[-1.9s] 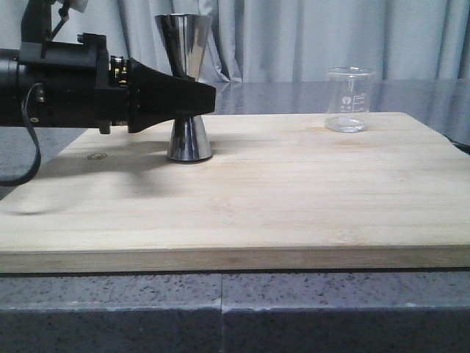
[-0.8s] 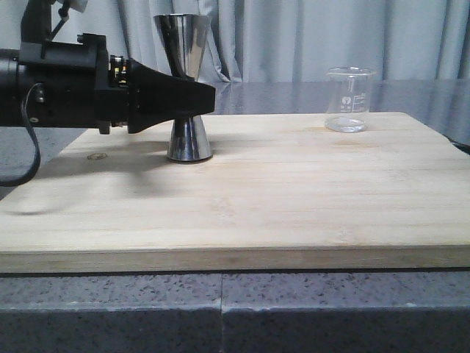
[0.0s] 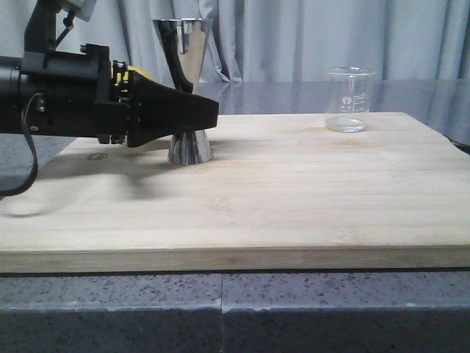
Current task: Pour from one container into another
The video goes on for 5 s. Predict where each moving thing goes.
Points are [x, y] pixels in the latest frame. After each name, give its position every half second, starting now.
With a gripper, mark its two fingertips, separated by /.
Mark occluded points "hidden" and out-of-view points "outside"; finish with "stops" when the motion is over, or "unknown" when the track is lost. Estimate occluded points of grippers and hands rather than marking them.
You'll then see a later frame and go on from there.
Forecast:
robot's left gripper: [214, 109]/[222, 113] [213, 109]/[223, 116] [210, 61]/[220, 67] [207, 68]/[218, 75] [204, 76]/[216, 85] [177, 70]/[188, 72] [179, 73]/[187, 72] [156, 69]/[161, 66] outside outside outside

